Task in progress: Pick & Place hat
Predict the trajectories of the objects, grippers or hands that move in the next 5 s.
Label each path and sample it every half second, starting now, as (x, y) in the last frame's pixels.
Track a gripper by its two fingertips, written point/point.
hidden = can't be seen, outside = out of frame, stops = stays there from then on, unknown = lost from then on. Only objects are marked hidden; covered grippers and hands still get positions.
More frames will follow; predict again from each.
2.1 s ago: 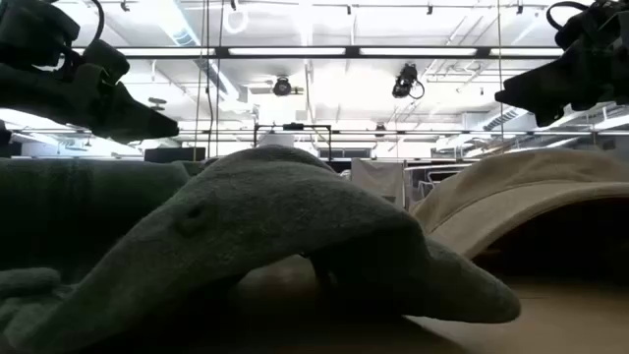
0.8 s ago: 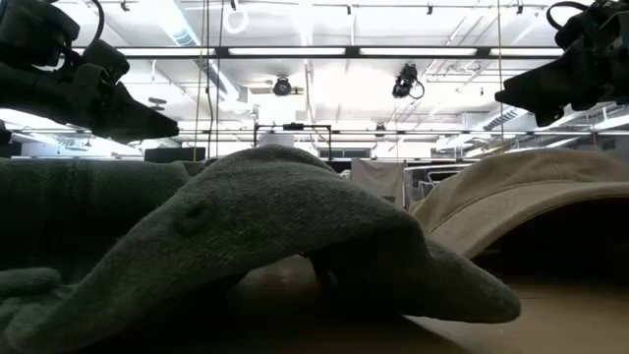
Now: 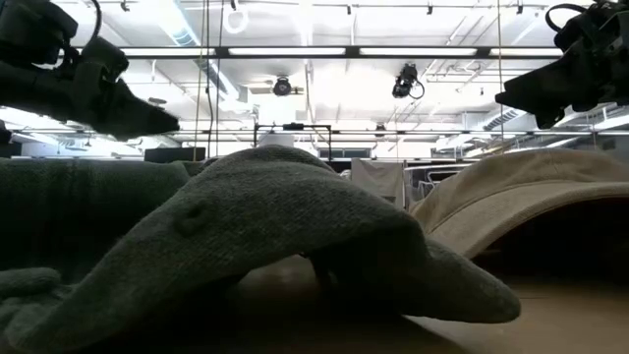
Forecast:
tan baseball cap: hidden hidden hidden hidden hidden hidden hidden (141, 79) (196, 119) (252, 159) (268, 156)
robot's left gripper: (179, 127)/(177, 120) (181, 117)/(179, 103) (180, 108)/(174, 91) (152, 92)/(140, 73) (74, 134)/(48, 104) (67, 197)/(43, 180) (63, 190)/(61, 189) (164, 47)/(164, 46) (271, 74)/(270, 74) (258, 154)/(258, 154) (262, 149)/(262, 149)
robot's right gripper: (504, 90)/(496, 100) (504, 89)/(496, 99) (502, 80)/(494, 93) (495, 34)/(489, 49) (490, 59)/(485, 71) (490, 67)/(485, 78) (490, 68)/(485, 79) (490, 58)/(485, 71) (490, 53)/(485, 66) (490, 59)/(484, 72) (490, 61)/(484, 72)

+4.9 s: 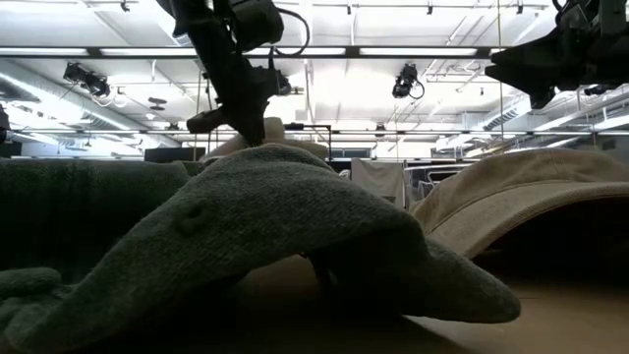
tan baseball cap: hidden hidden hidden hidden hidden hidden hidden hidden (265, 153) (253, 88) (251, 159)
robot's left gripper: (263, 147)/(262, 147) (267, 154)/(265, 155) (253, 196)/(247, 198) (281, 124)/(273, 129) (278, 94)/(267, 85) (280, 137)/(263, 130) (300, 186)/(281, 184) (284, 214)/(273, 214) (276, 131)/(276, 131) (257, 68)/(257, 68) (258, 143)/(258, 143)
robot's right gripper: (490, 61)/(484, 72) (490, 61)/(484, 72) (490, 64)/(484, 77) (491, 33)/(485, 46) (435, 29)/(435, 41) (385, 117)/(389, 122) (379, 139)/(383, 144) (378, 139)/(382, 143) (387, 147)/(391, 151) (385, 145)/(389, 149) (382, 143)/(386, 147)

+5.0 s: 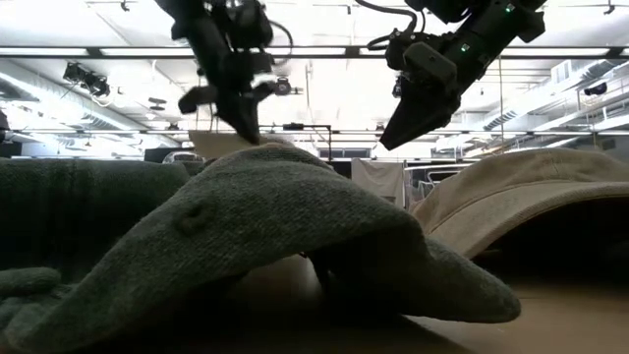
tan baseball cap: (545, 214) (545, 214) (545, 214) (545, 214) (542, 216) (485, 174) (414, 123) (385, 97) (355, 100) (353, 96) (358, 105)
dark green baseball cap: hidden hidden hidden hidden hidden (511, 217) (502, 210) (499, 214) (477, 216) (451, 215) (442, 215)
robot's left gripper: (258, 143)/(258, 143) (258, 180)/(258, 180) (253, 193)/(245, 195) (264, 124)/(256, 125) (277, 108)/(271, 102) (276, 96)/(270, 92) (269, 76)/(269, 76) (288, 64)/(283, 60) (324, 60)/(312, 46) (333, 86)/(323, 69) (330, 67)/(329, 64)
robot's right gripper: (382, 143)/(386, 147) (382, 143)/(386, 147) (384, 143)/(387, 147) (437, 90)/(433, 108) (519, 163)/(506, 183) (476, 169)/(476, 171) (388, 95)/(388, 96) (380, 58)/(380, 59) (344, 60)/(343, 61) (351, 68)/(351, 68) (354, 81)/(354, 81)

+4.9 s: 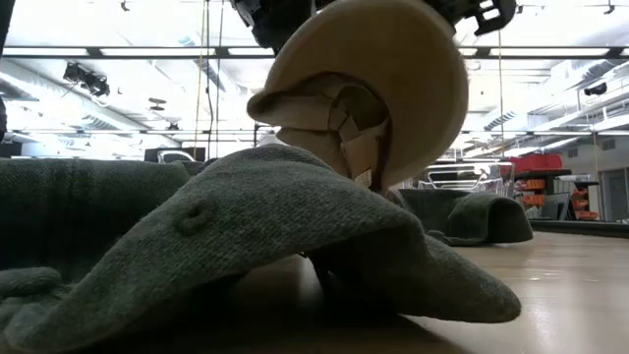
tan baseball cap: (359, 95) (354, 139) (355, 145) (339, 157) (295, 129) (255, 101) (246, 115) (261, 139) (262, 164) (260, 171) (260, 171)
dark green baseball cap: (447, 215) (422, 215) (420, 215) (419, 215) (403, 215) (388, 215) stops
robot's left gripper: (333, 72)/(332, 68) (331, 77)/(324, 55) (349, 106)/(342, 83) (336, 104)/(335, 102) (280, 109)/(280, 109) (253, 39)/(253, 39) (239, 83)/(239, 83) (237, 118)/(237, 118) (243, 157)/(240, 157) (238, 139)/(232, 136) (244, 107)/(243, 104)
robot's right gripper: (356, 73)/(355, 73) (349, 102)/(349, 102) (358, 106)/(357, 106) (349, 99)/(349, 99) (353, 91)/(341, 94) (360, 139)/(355, 137) (369, 140)/(364, 141) (366, 139)/(361, 140) (367, 139)/(362, 140) stops

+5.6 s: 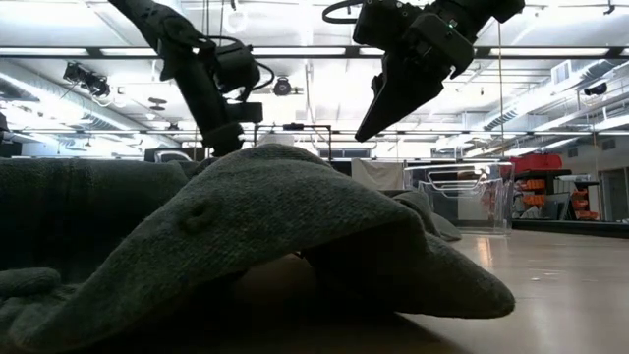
dark green baseball cap: (388, 215) (388, 215) (388, 215) (407, 186) (440, 138) (472, 89) (480, 136) (475, 174) (465, 190) (458, 194) (458, 195)
robot's left gripper: (239, 185)/(240, 187) (248, 115)/(248, 114) (255, 98)/(254, 93) (263, 116)/(260, 110) (265, 122)/(263, 117) stops
robot's right gripper: (362, 135)/(359, 138) (359, 135)/(357, 137) (353, 165)/(359, 163) (364, 214)/(368, 212) (370, 127)/(370, 127) (450, 77)/(450, 77) (469, 133)/(469, 133) (434, 155)/(434, 155) (433, 169)/(429, 163) (464, 148)/(461, 138) (489, 163)/(489, 163)

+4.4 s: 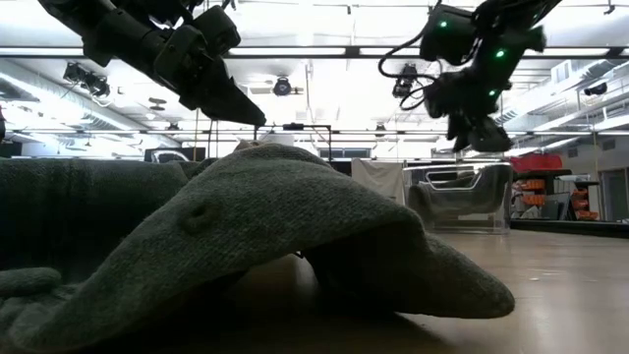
dark green baseball cap: (458, 194) (458, 194) (458, 199) (458, 201) (458, 201) (458, 201) (458, 201) (458, 201) (458, 201) (453, 202) (444, 205)
dark green baseball cap: (231, 246) (231, 246) (231, 246) (231, 246) (231, 246) (231, 246) (228, 243) (264, 202) (373, 112) (431, 98) (436, 143)
clear plastic bin: (457, 198) (457, 198) (457, 198) (457, 198) (457, 198) (457, 198) (457, 198) (457, 198) (457, 198) (451, 198) (442, 198)
robot's left gripper: (265, 122)/(263, 117) (265, 122)/(263, 117) (268, 111)/(265, 106) (269, 109)/(266, 103) (273, 100)/(273, 87) (295, 48)/(294, 33) (294, 51)/(293, 36) (282, 76)/(282, 63) (279, 82)/(279, 69) stops
robot's right gripper: (455, 150)/(450, 139) (488, 155)/(488, 155) (462, 186)/(462, 185) (404, 128)/(404, 128) (346, 68)/(341, 73) (279, 37)/(271, 67) (218, 134)/(227, 151) (248, 208)/(252, 207) (375, 49)/(375, 49) (454, 68)/(454, 67) (446, 141)/(446, 141)

